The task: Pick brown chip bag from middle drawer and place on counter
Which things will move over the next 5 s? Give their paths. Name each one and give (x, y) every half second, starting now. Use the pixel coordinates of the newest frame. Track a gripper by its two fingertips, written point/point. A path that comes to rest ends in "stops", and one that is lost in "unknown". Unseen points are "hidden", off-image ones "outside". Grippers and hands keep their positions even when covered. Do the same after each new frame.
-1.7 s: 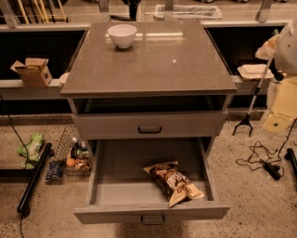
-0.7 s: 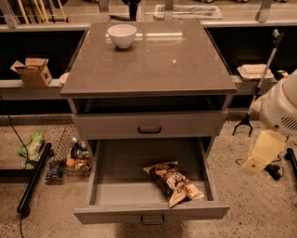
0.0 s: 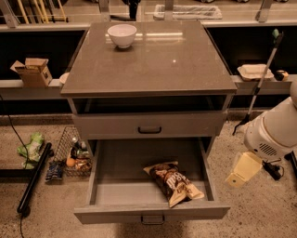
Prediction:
brown chip bag: (174, 183) (174, 183) (174, 183) (174, 183) (174, 183) (174, 183) (174, 183) (174, 183) (173, 182) (170, 181) (167, 177)
robot gripper: (231, 186)/(228, 172) (213, 190)/(212, 175) (195, 193)/(196, 178) (179, 194)/(183, 179) (168, 193)/(174, 178) (163, 192)/(169, 177) (161, 192)/(168, 177) (161, 192)/(168, 178) (165, 190)/(170, 181) (168, 187)/(171, 181) (170, 180)/(172, 176)

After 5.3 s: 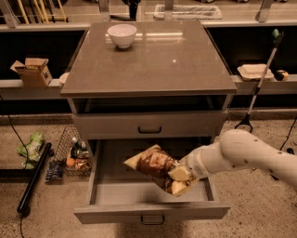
brown chip bag: (162, 169) (170, 172) (170, 172) (183, 154) (191, 135) (200, 123) (217, 119) (221, 100) (216, 83) (211, 67) (204, 56)
robot gripper: (169, 174)/(171, 170) (177, 179)/(179, 173) (177, 177)/(179, 172) (193, 159)/(194, 154) (202, 140)/(203, 135) (211, 127)/(212, 122) (227, 124)/(228, 118) (231, 106)/(231, 100) (225, 87)/(226, 82) (220, 69)/(220, 64) (212, 59)/(212, 53)

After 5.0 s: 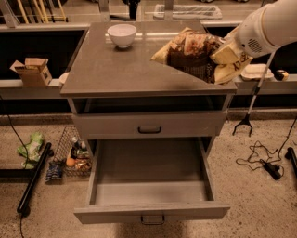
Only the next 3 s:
brown chip bag: (204, 56) (190, 49) (179, 47) (171, 48) (171, 51) (171, 54) (172, 56)
robot gripper: (212, 59)/(212, 53) (199, 52)/(200, 47) (187, 50)/(187, 46) (178, 51)/(179, 46) (175, 53)/(178, 46) (171, 55)/(176, 46) (178, 58)/(182, 47)

